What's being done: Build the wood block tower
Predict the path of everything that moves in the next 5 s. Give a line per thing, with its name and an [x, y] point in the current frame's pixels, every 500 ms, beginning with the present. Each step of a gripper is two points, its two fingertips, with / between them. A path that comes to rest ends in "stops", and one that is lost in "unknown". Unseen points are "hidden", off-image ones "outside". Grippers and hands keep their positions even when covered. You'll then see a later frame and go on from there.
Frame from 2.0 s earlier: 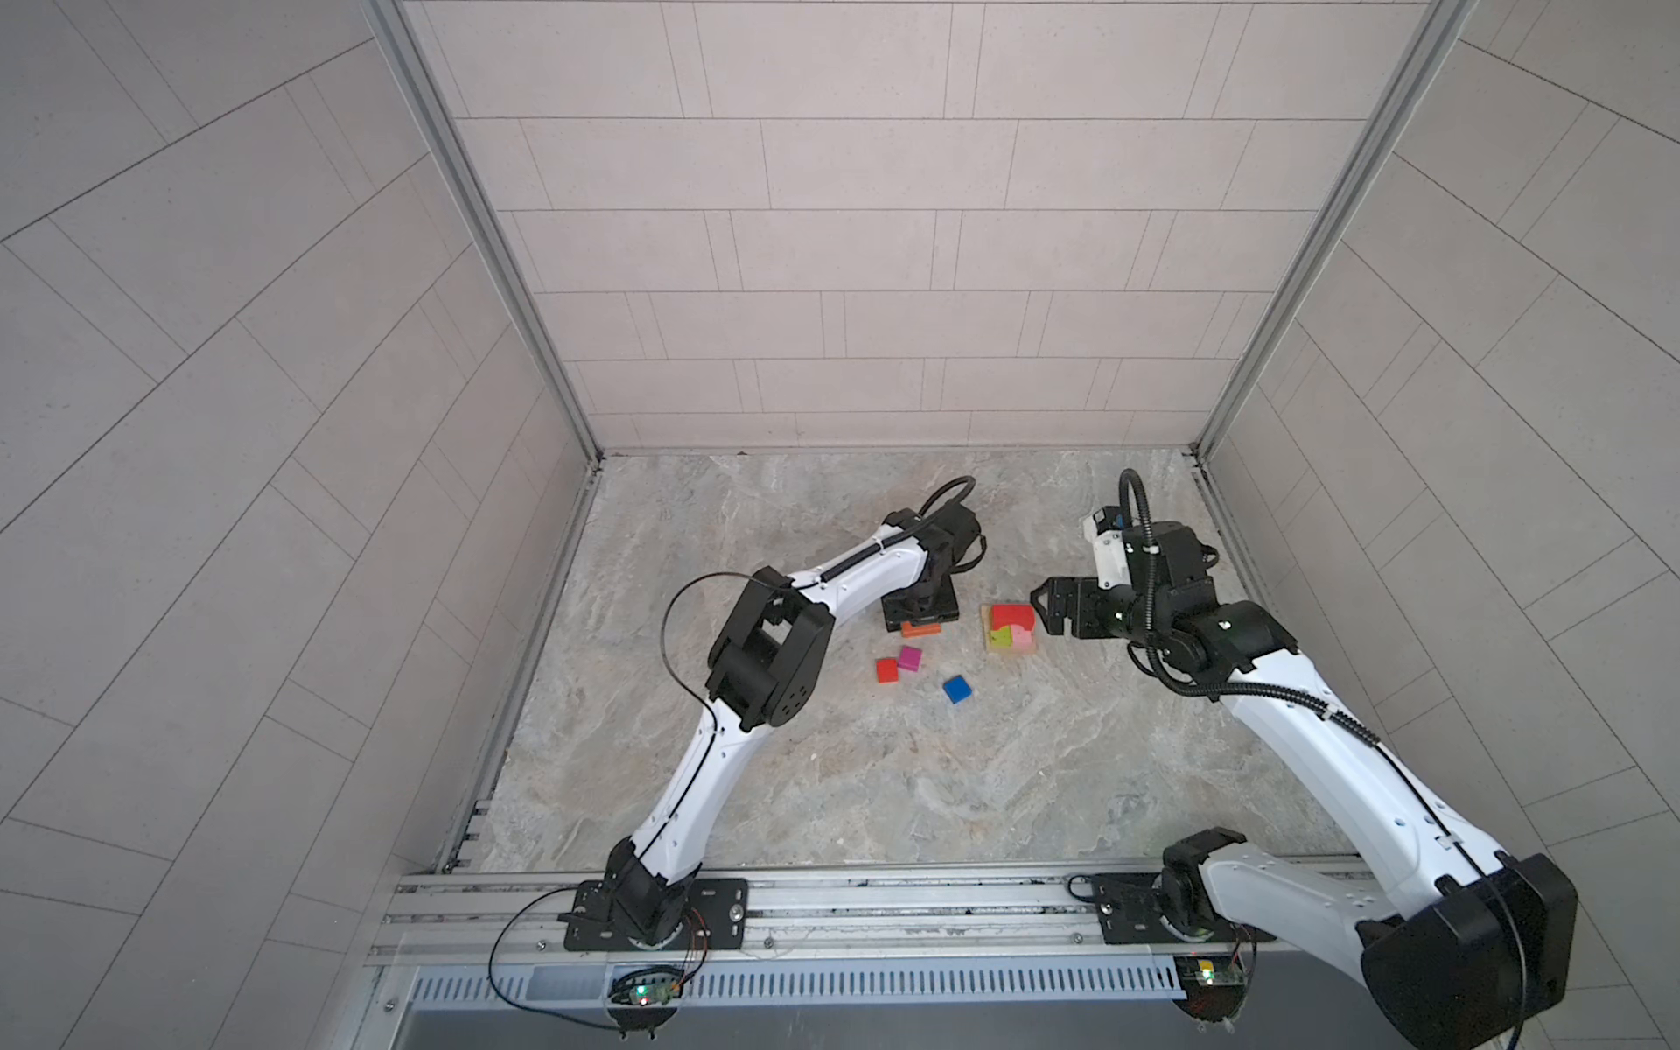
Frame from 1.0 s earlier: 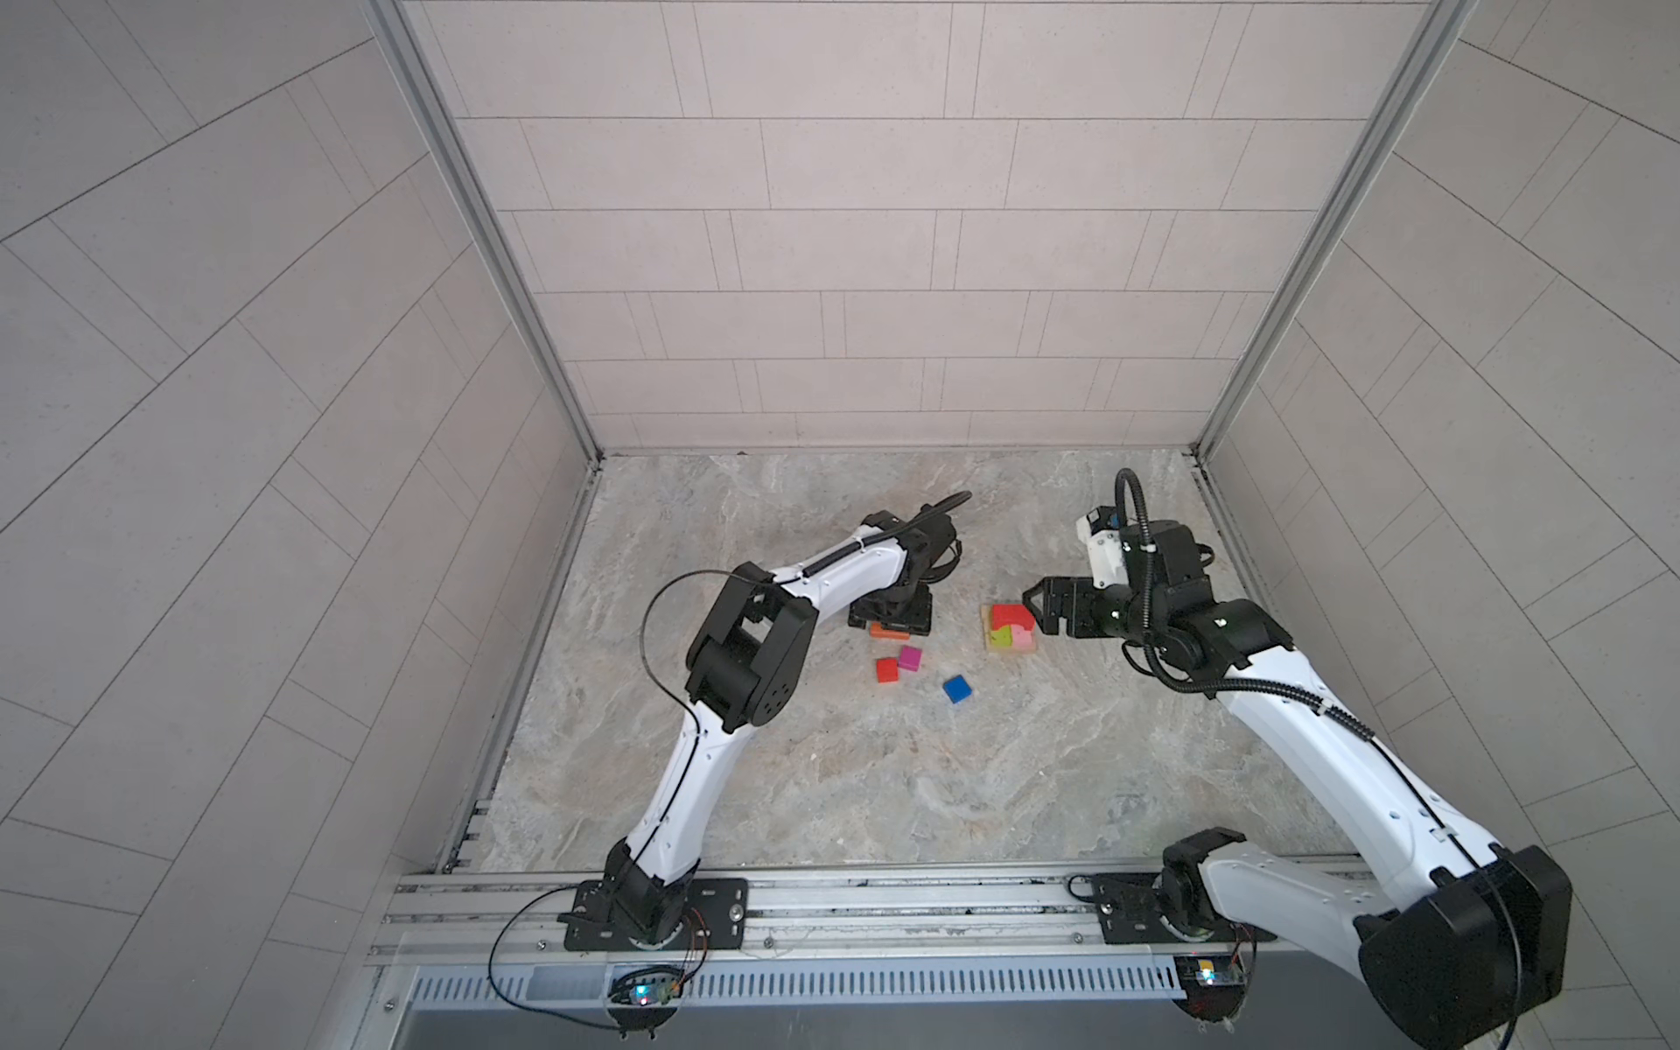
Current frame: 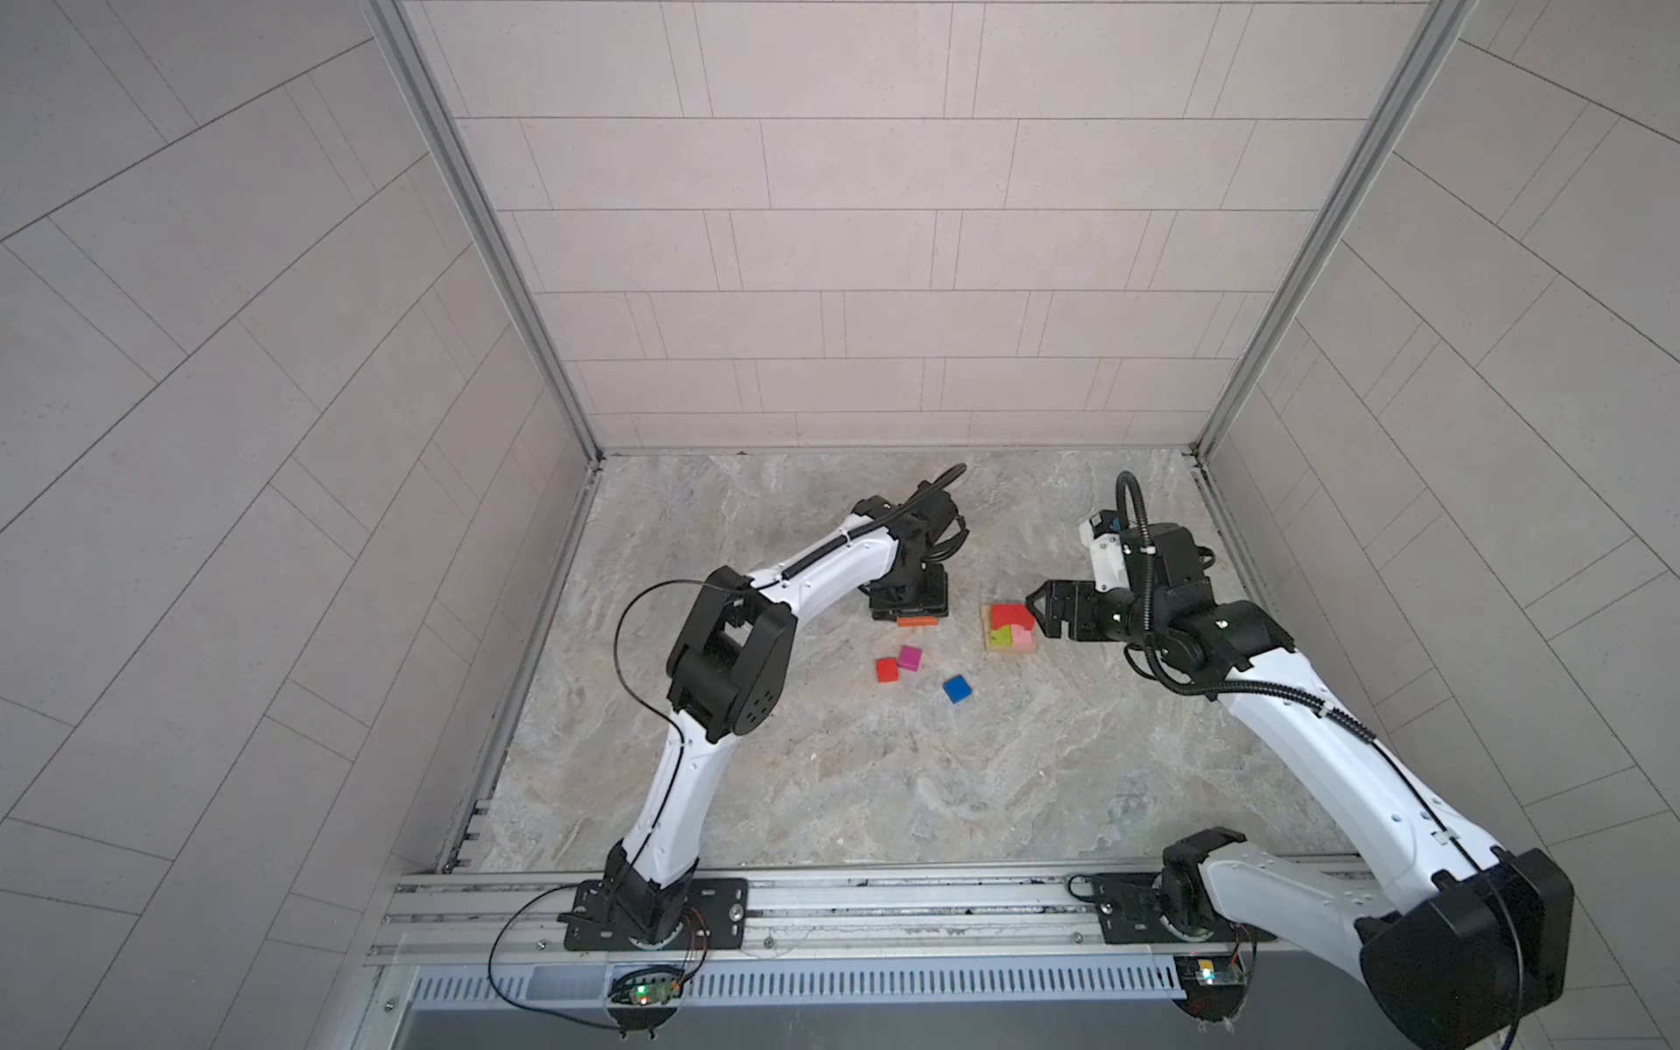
left gripper: [892, 619]/[940, 614] [892, 610]/[940, 607] [886, 611]/[937, 608] [876, 618]/[932, 616] [866, 626]/[928, 623] [849, 606]/[919, 605] [740, 601]/[814, 583] [769, 617]/[816, 593] stops
right gripper: [1045, 633]/[1026, 601] [1050, 638]/[1034, 607] [1055, 643]/[1039, 611] [1060, 648]/[1043, 615] [1065, 653]/[1047, 619] [1032, 651]/[1016, 619] [961, 659]/[953, 625] [887, 643]/[879, 612] stops

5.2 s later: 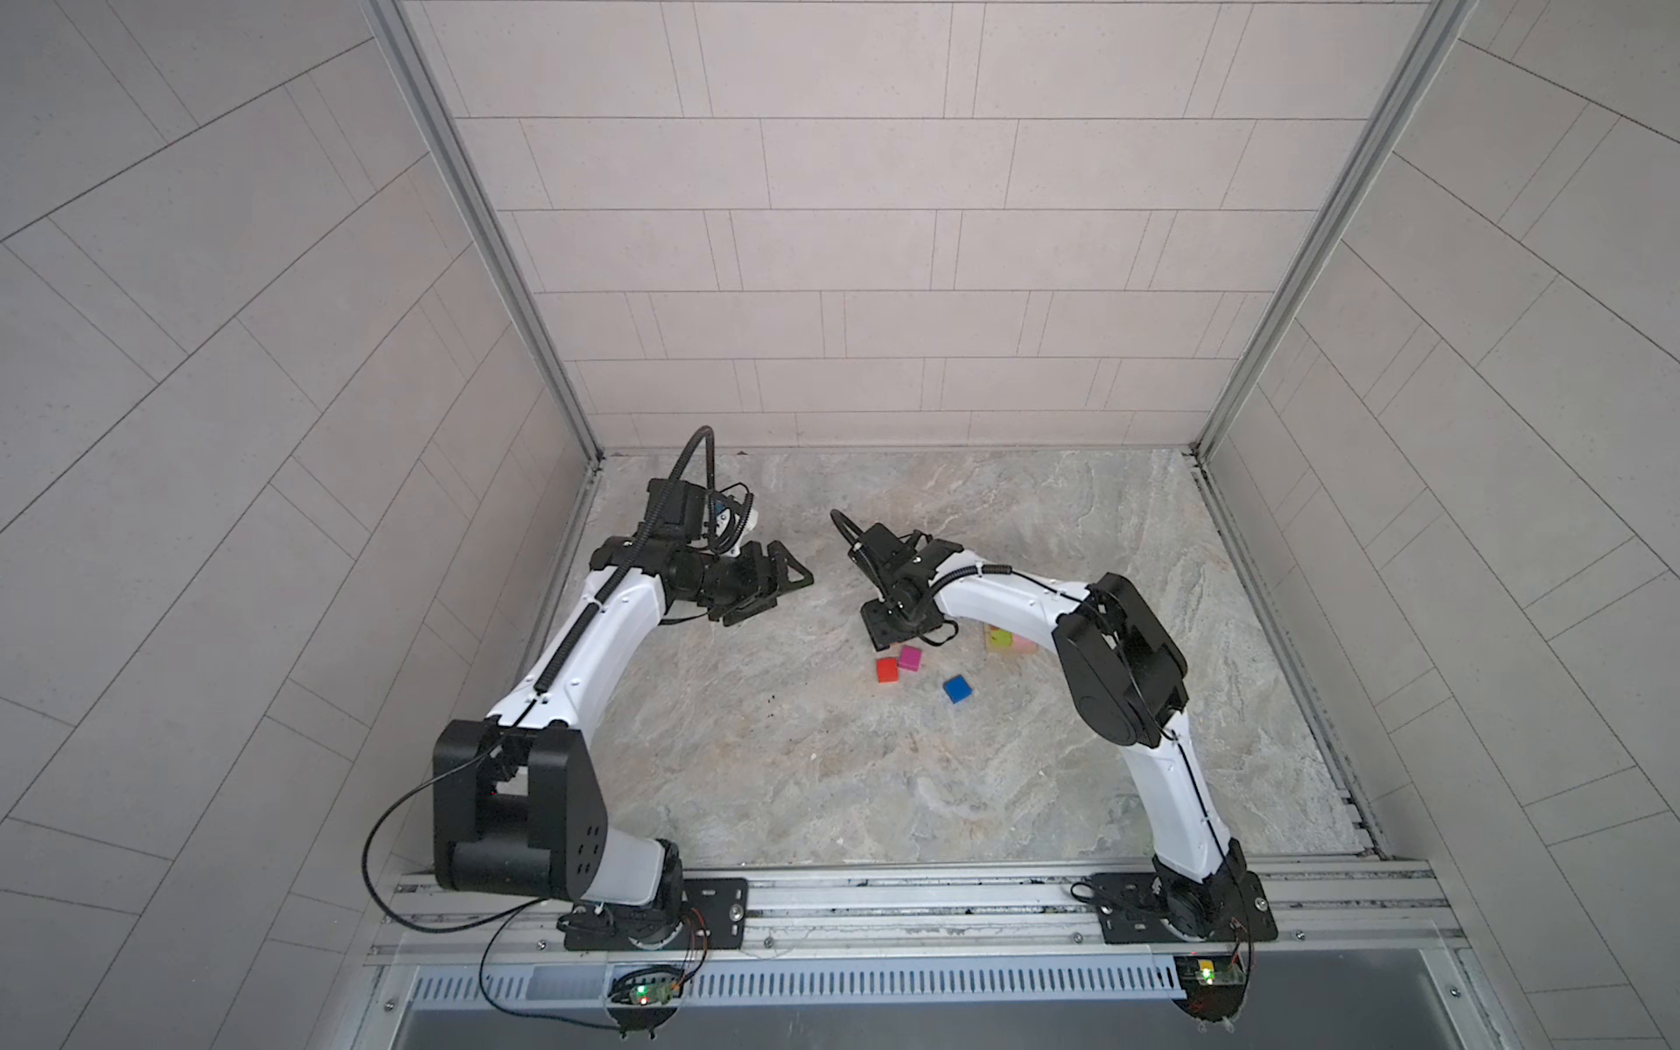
right gripper: [887, 643]/[882, 625] [895, 630]/[890, 612] [950, 604]/[946, 585] [990, 615]/[988, 596] stops

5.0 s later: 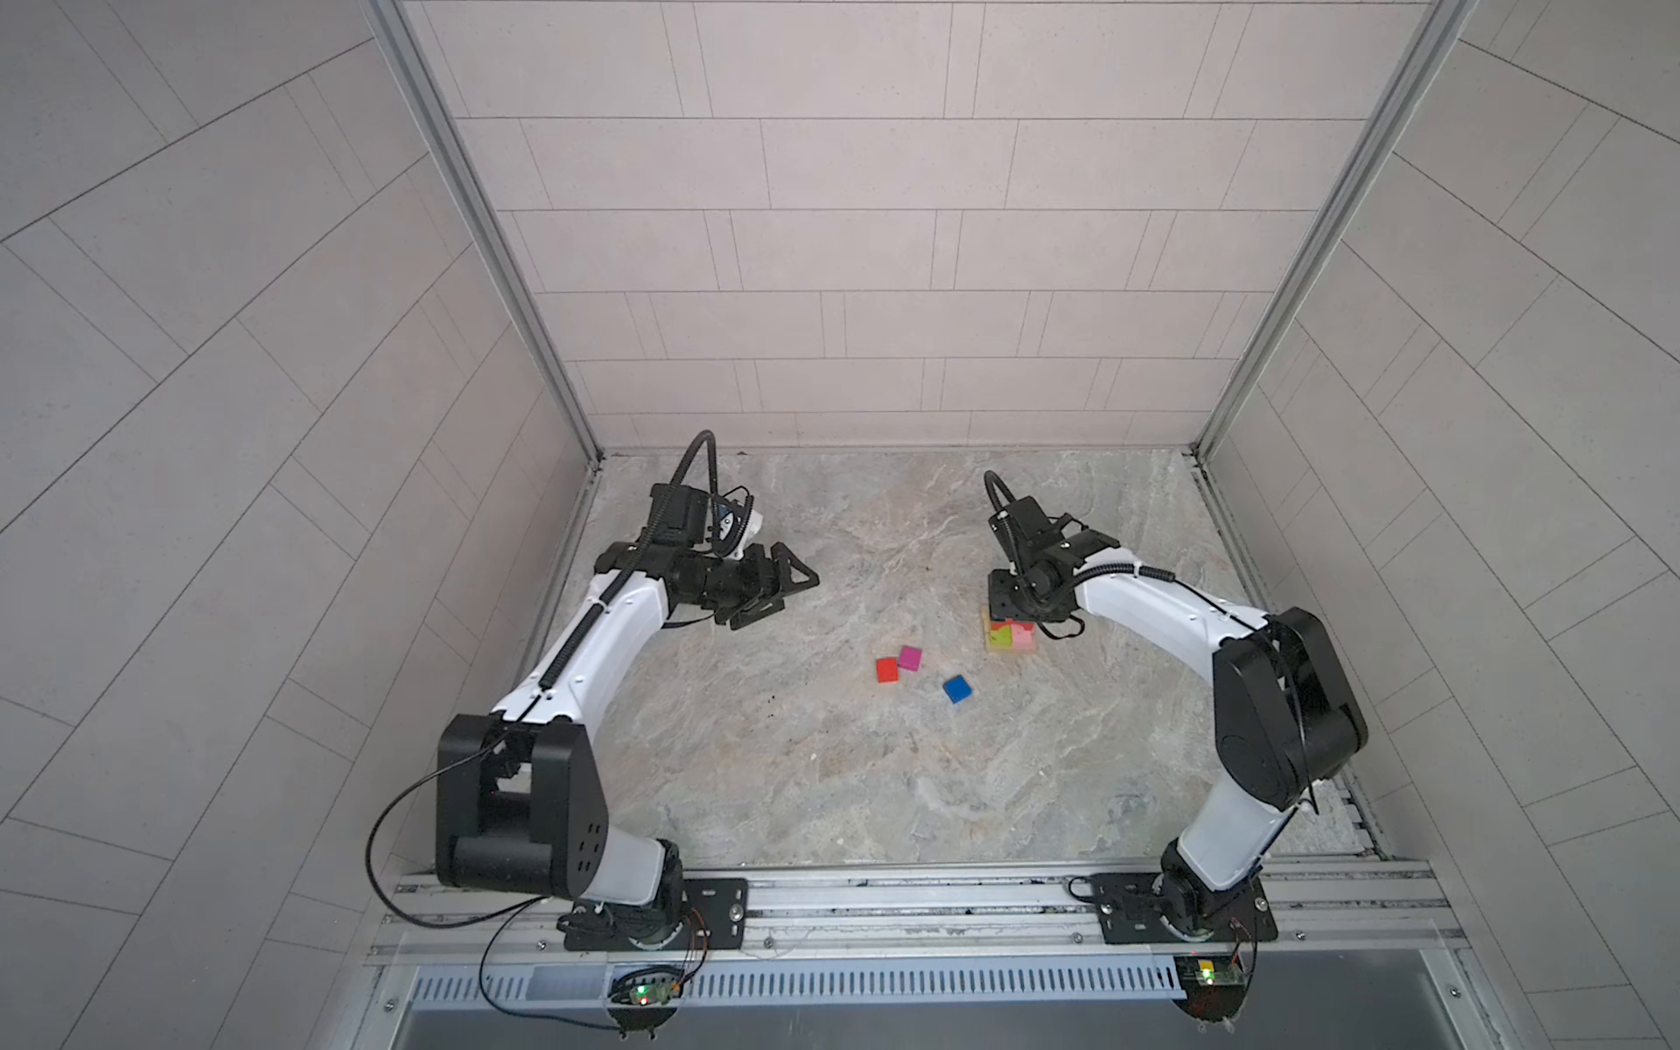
left gripper: [780, 606]/[819, 580] [780, 606]/[819, 580] [780, 606]/[819, 580] [795, 612]/[835, 588] [819, 588]/[857, 564] [822, 589]/[859, 565] stops
right gripper: [1000, 619]/[1000, 601] [1000, 622]/[1000, 604] [992, 622]/[992, 596] [998, 638]/[992, 609] [980, 684]/[968, 657] [970, 696]/[956, 669] [961, 699]/[948, 673] [956, 702]/[943, 676] [959, 703]/[946, 680] [961, 697]/[948, 676] [973, 668]/[964, 647]

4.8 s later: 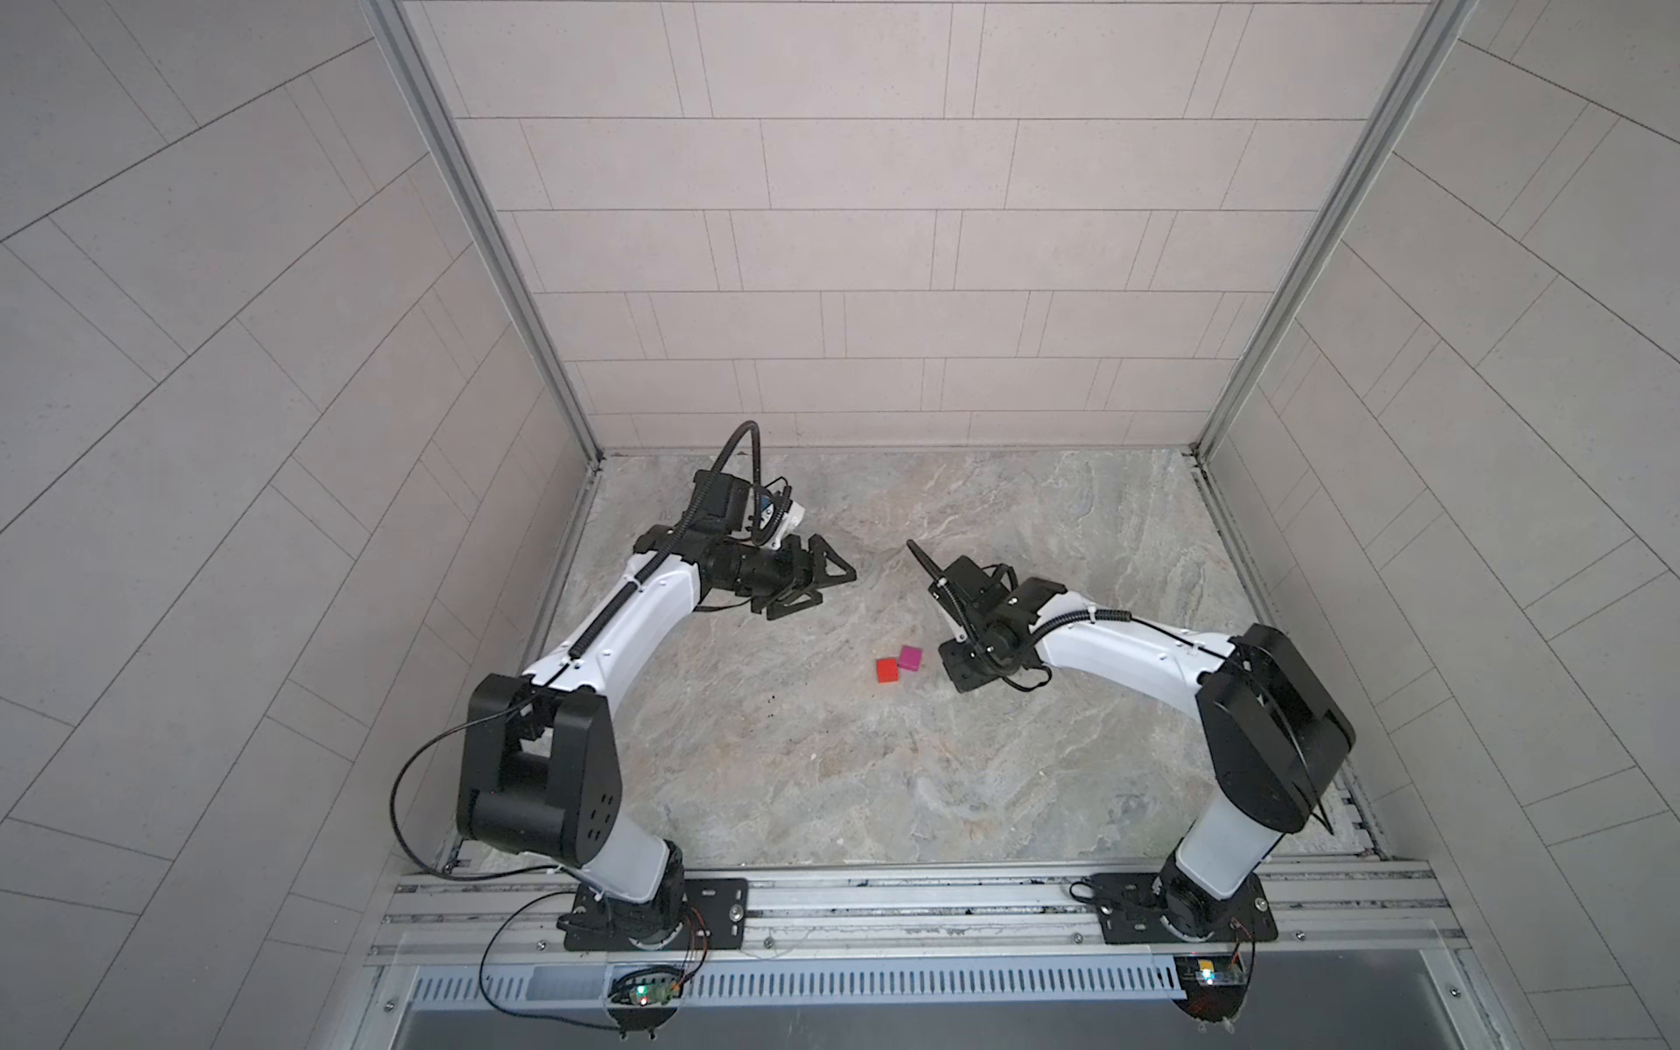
right gripper: [961, 688]/[950, 667] [992, 638]/[984, 617] [1011, 619]/[1005, 598] stops

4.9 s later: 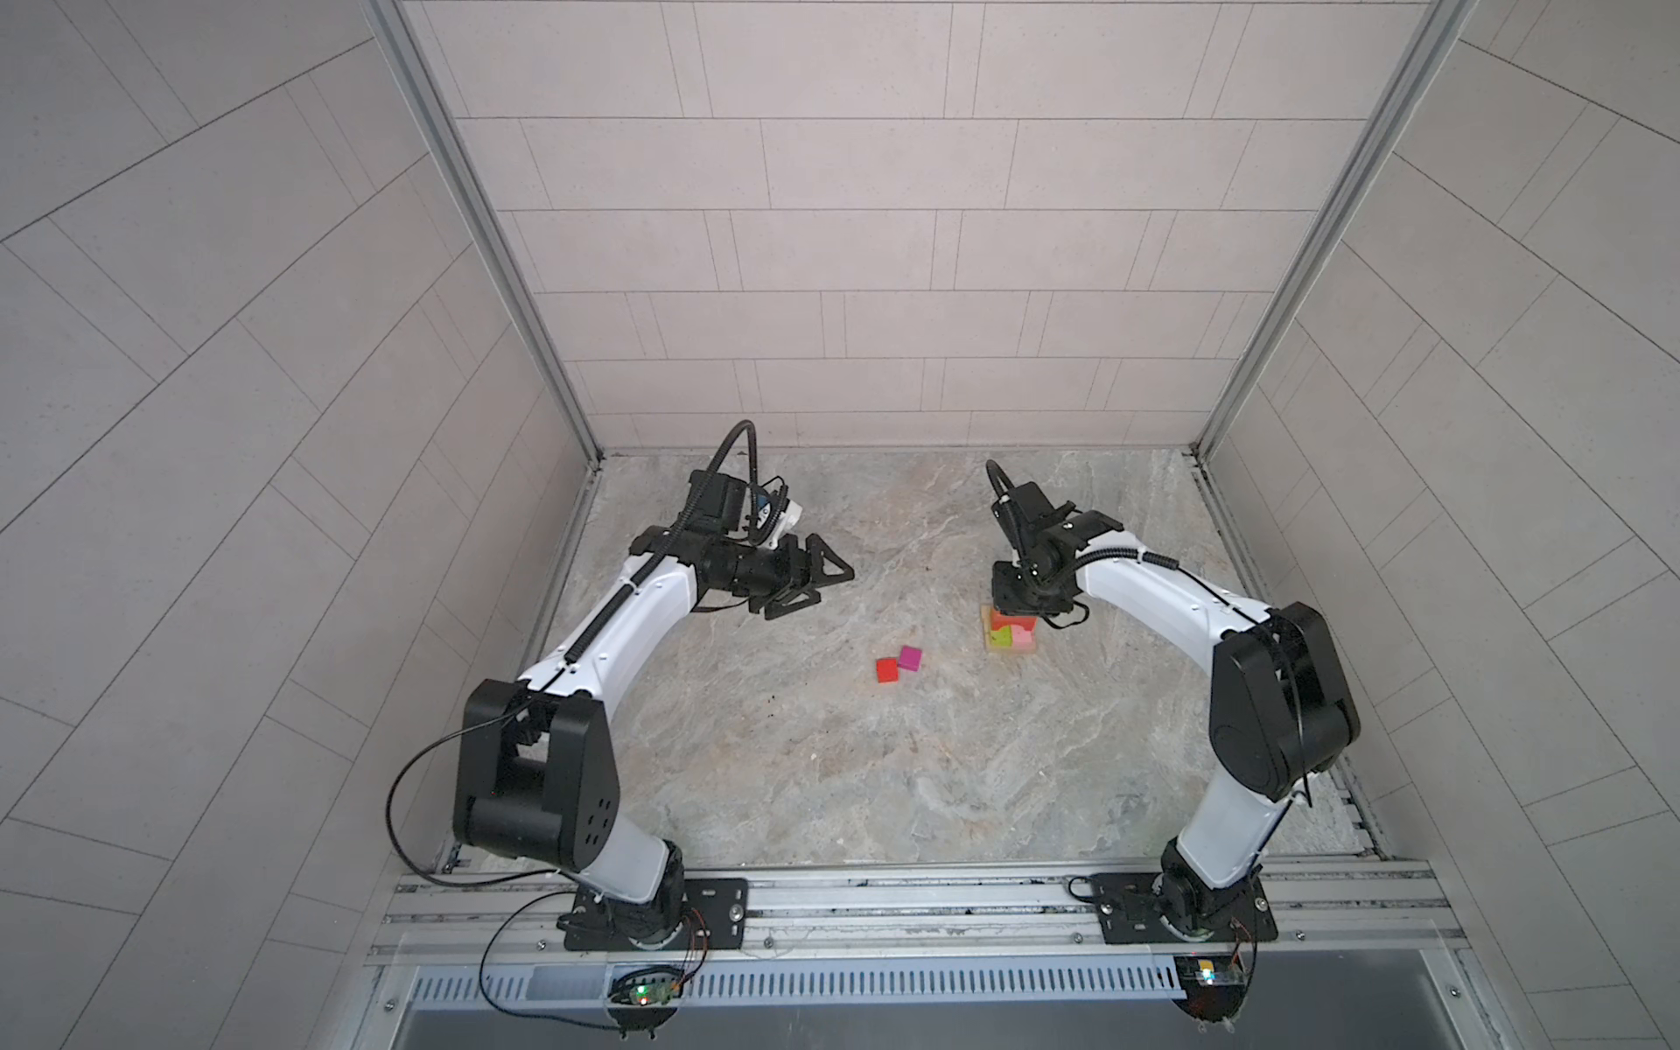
right gripper: [1011, 614]/[1005, 593] [1008, 614]/[1003, 591] [997, 610]/[992, 584] [953, 638]/[939, 616] [930, 654]/[912, 631] [921, 661]/[902, 638] stops

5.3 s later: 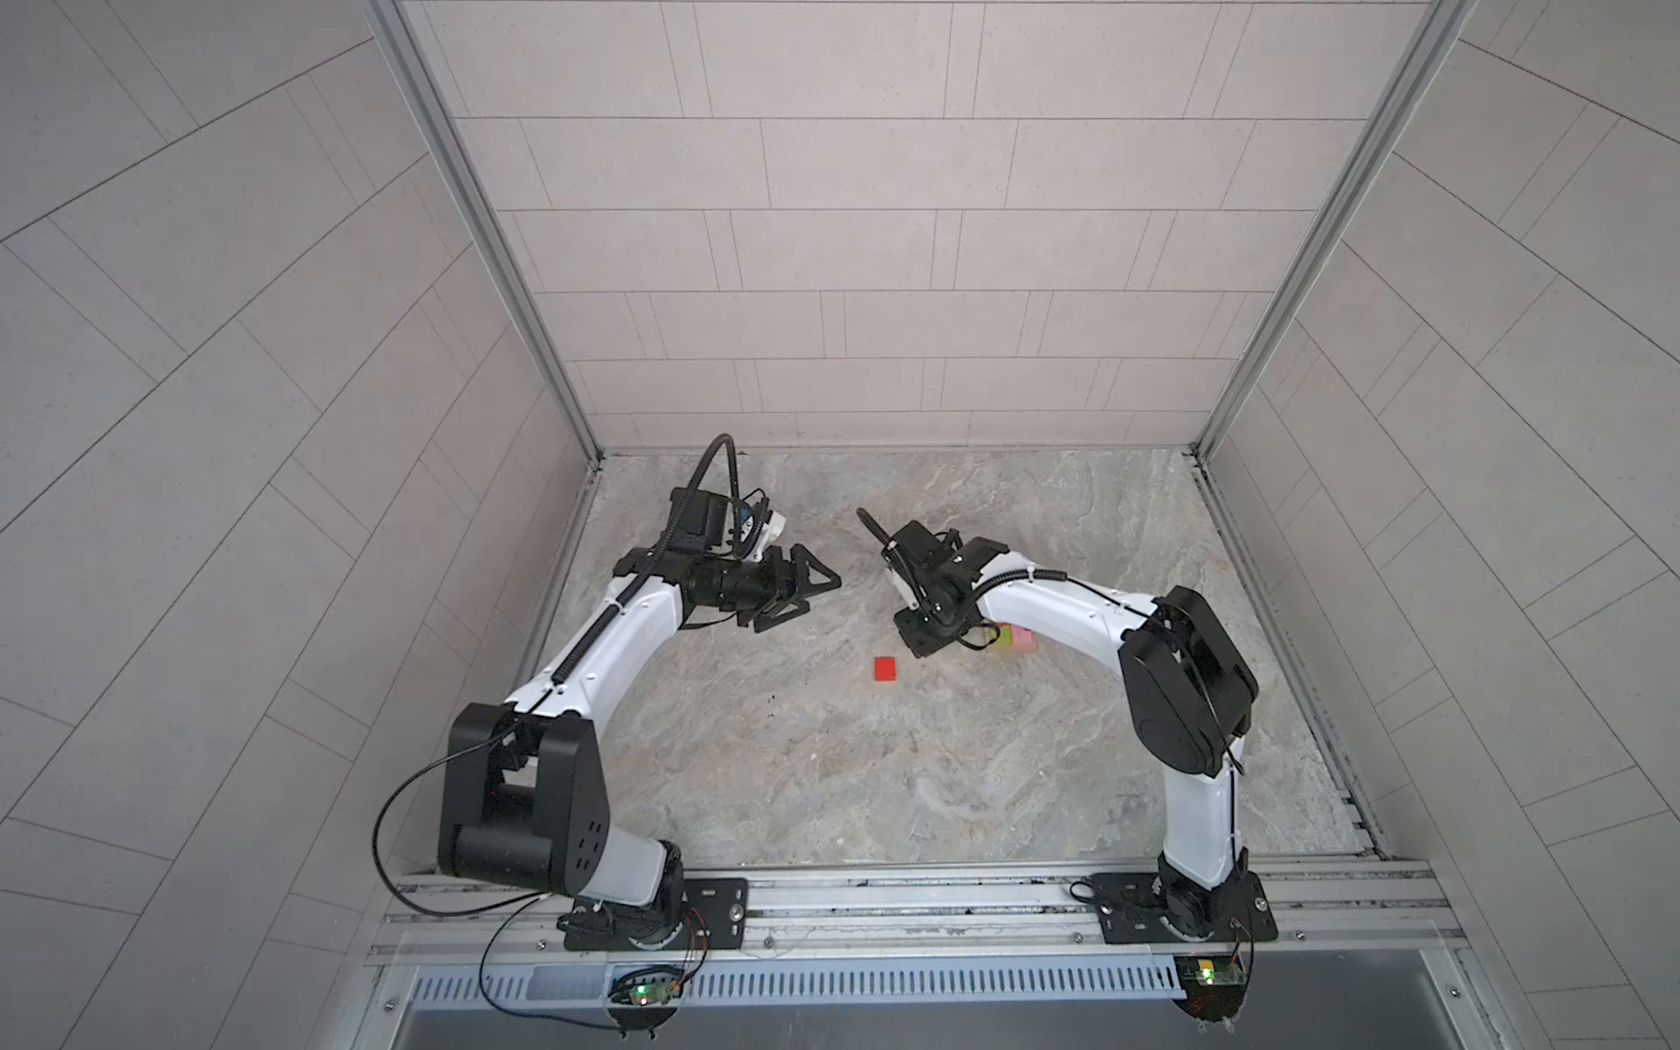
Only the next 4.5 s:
right gripper: [919, 654]/[903, 633] [958, 614]/[947, 593] [1000, 606]/[993, 585] stops

